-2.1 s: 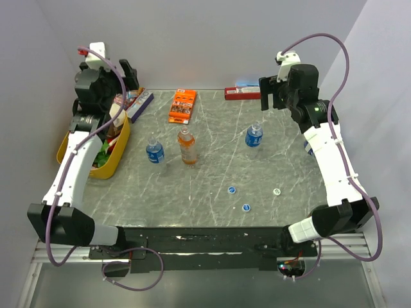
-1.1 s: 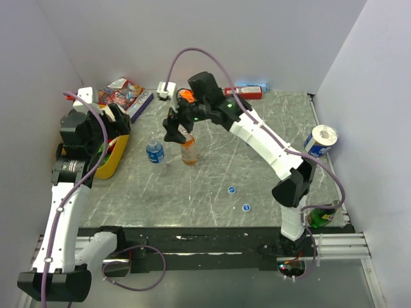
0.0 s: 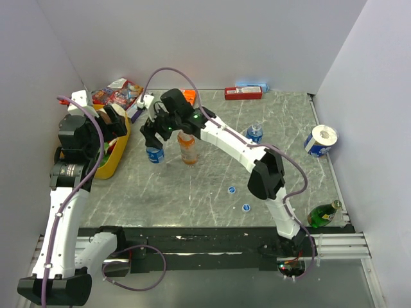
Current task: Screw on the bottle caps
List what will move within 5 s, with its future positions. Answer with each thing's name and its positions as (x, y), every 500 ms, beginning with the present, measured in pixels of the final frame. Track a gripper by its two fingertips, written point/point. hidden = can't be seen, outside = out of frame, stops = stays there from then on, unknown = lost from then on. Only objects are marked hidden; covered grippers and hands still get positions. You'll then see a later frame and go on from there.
clear bottle with blue label: (156, 156) (156, 155) (173, 140) (187, 128) (186, 132) (185, 133) (183, 145) (181, 157) (180, 167) stops
robot's left gripper: (98, 123)/(123, 117) (102, 124)/(126, 119) (122, 126)/(144, 136) (161, 132)/(170, 150) (185, 131)/(190, 153) (191, 134)/(194, 150) (193, 139)/(196, 154) (182, 168)/(187, 182) stops
robot's right gripper: (146, 145)/(154, 129) (148, 143)/(151, 138) (154, 133)/(156, 127) (190, 113)/(192, 105) (189, 117)/(190, 109) (188, 116)/(189, 108) (211, 120)/(222, 100) (246, 184)/(247, 168) (246, 212)/(239, 201) (250, 215)/(243, 206) (249, 213)/(243, 205)

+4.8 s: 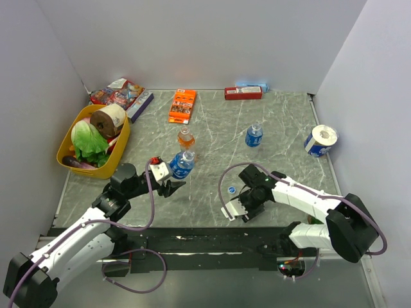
clear bottle with blue label: (180, 167) (180, 167) (189, 178) (192, 181) (194, 183) (195, 182) (196, 180) (194, 173) (194, 169) (195, 166) (198, 173)
blue and white bottle cap: hidden hidden hidden hidden (209, 180) (209, 179) hidden (205, 162) hidden hidden (212, 172)
robot's left gripper: (179, 168)/(185, 182) (180, 168)/(186, 181) (187, 173)/(191, 188) (196, 177)/(197, 192) (196, 178)/(198, 192) (196, 178)/(198, 193) (197, 176)/(199, 190) (191, 169)/(197, 182) (185, 165)/(194, 176) (187, 163)/(195, 174) (196, 171)/(200, 185)
robot's right gripper: (249, 214)/(243, 205) (248, 212)/(244, 206) (242, 181)/(240, 174) (222, 173)/(220, 165) (217, 181)/(213, 174) (215, 182)/(211, 174) (215, 180)/(211, 173) (209, 168)/(207, 160) (203, 158)/(205, 152) (194, 152)/(207, 137) (232, 180)/(229, 155)

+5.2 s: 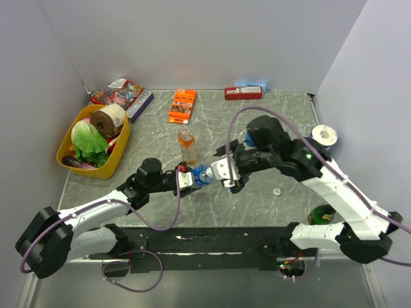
clear bottle with blue label: (199, 176) (199, 179) (198, 178) (198, 176) (197, 158) (196, 154) (197, 156) (198, 165) (200, 173) (201, 176) (201, 170)
blue and white bottle cap: (212, 172) hidden (212, 177) hidden (208, 148) (206, 143) (207, 146) (210, 157) (212, 168) (213, 173) hidden
robot's left gripper: (198, 173)/(201, 188) (198, 174)/(200, 189) (199, 172)/(201, 187) (198, 169)/(201, 184) (186, 156)/(195, 167) (185, 155)/(194, 166) (190, 154)/(199, 165) (195, 169)/(200, 182) (200, 172)/(202, 186) stops
robot's right gripper: (222, 177)/(214, 156) (222, 183)/(212, 170) (217, 182)/(210, 172) (216, 176)/(212, 168) (207, 149)/(210, 144) (207, 154)/(211, 148) (208, 161)/(213, 152) (230, 168)/(228, 150) (223, 182)/(214, 166) (220, 179)/(213, 168) (217, 176)/(213, 168)

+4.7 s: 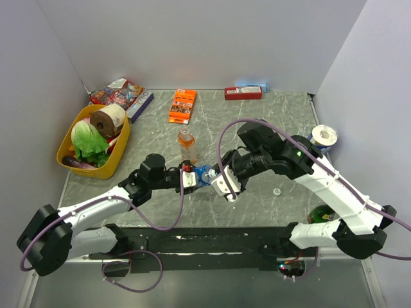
clear bottle with blue label: (201, 176) (200, 166) (197, 153) (198, 159) (202, 171) (202, 171) (201, 172) (200, 172) (198, 170) (197, 166) (193, 156)
blue and white bottle cap: (213, 173) hidden (202, 138) (206, 150) (211, 164) hidden hidden hidden hidden (203, 157) (196, 142)
robot's left gripper: (201, 171)/(203, 186) (197, 159)/(203, 173) (184, 151)/(194, 161) (189, 160)/(198, 170) (197, 172)/(200, 186) (197, 174)/(200, 188) (198, 173)/(201, 187) (197, 172)/(200, 186) (196, 167)/(200, 181) (194, 163)/(199, 176) (191, 157)/(200, 168)
robot's right gripper: (220, 179)/(213, 169) (214, 163)/(211, 155) (202, 141)/(205, 135) (211, 148)/(216, 132) (216, 164)/(213, 144) (213, 175)/(206, 158) (215, 176)/(208, 163) (211, 170)/(207, 162) (208, 165)/(206, 157) (204, 160)/(203, 152) (196, 143)/(198, 137)

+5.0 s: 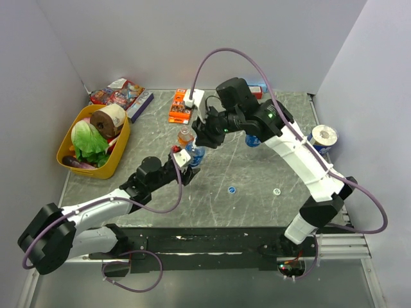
clear bottle with blue label: (193, 156) (192, 152) (191, 153) (192, 157) (193, 161) (194, 163) (195, 166) (195, 160) (195, 155) (193, 157) (197, 167)
blue and white bottle cap: (196, 142) (193, 137) (191, 139) (197, 144) (201, 150) (202, 154) (203, 159) (201, 151) (199, 144) (195, 144) (203, 157)
robot's left gripper: (191, 157)/(200, 168) (190, 156)/(200, 165) (187, 159)/(197, 168) (187, 161)/(196, 171) (192, 160)/(199, 173) (193, 160)/(200, 174) (194, 161)/(200, 174) (192, 160)/(199, 172) (187, 157)/(197, 166) (189, 159)/(199, 169) (195, 169)/(201, 181)
robot's right gripper: (196, 144)/(198, 137) (192, 135)/(195, 129) (191, 143)/(194, 137) (196, 140)/(198, 134) (204, 156)/(202, 147) (203, 160)/(201, 152) (205, 163)/(202, 155) (203, 160)/(201, 152) (198, 145)/(201, 139) (193, 147)/(200, 132) (221, 157)/(221, 138)

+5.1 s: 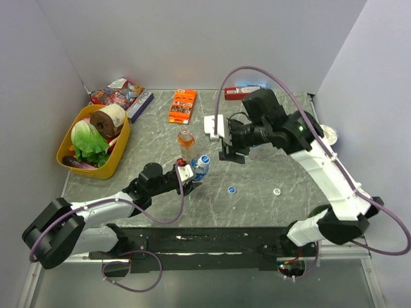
clear bottle with blue label: (198, 169) (199, 171) (199, 174) (199, 171) (196, 156) (195, 154) (197, 156) (199, 163) (201, 172) stops
blue and white bottle cap: (204, 159) hidden hidden hidden hidden (205, 147) hidden (209, 160) hidden hidden hidden
robot's left gripper: (196, 169)/(202, 182) (200, 170)/(204, 184) (200, 169)/(204, 183) (201, 168)/(204, 182) (187, 154)/(195, 165) (183, 152)/(191, 162) (189, 157)/(198, 168) (197, 168)/(201, 181) (201, 172)/(202, 186) stops
robot's right gripper: (220, 159)/(219, 139) (216, 176)/(207, 157) (213, 175)/(205, 161) (210, 172)/(205, 165) (202, 149)/(203, 142) (206, 152)/(209, 147) (200, 158)/(208, 144) (220, 160)/(221, 139) (215, 179)/(205, 159) (212, 175)/(205, 163) (211, 173)/(207, 166)

